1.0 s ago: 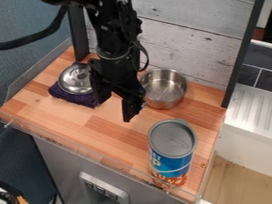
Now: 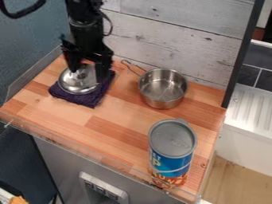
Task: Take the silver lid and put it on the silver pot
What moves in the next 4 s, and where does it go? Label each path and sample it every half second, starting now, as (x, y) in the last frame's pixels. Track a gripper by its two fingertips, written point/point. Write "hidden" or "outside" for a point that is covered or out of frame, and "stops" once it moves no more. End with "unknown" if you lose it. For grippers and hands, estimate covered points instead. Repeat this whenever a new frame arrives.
silver lid: (81, 79) (81, 79) (80, 79) (77, 80) (96, 59) (134, 68) (168, 80) (164, 85) (161, 86)
black robot gripper: (74, 72)/(100, 82) (64, 70)/(89, 78) (67, 72)/(87, 77) (71, 76)/(81, 78) (92, 57)/(100, 58) (129, 66)/(138, 68) (163, 78)/(173, 80) (159, 83)/(169, 85) (144, 81)/(167, 84)

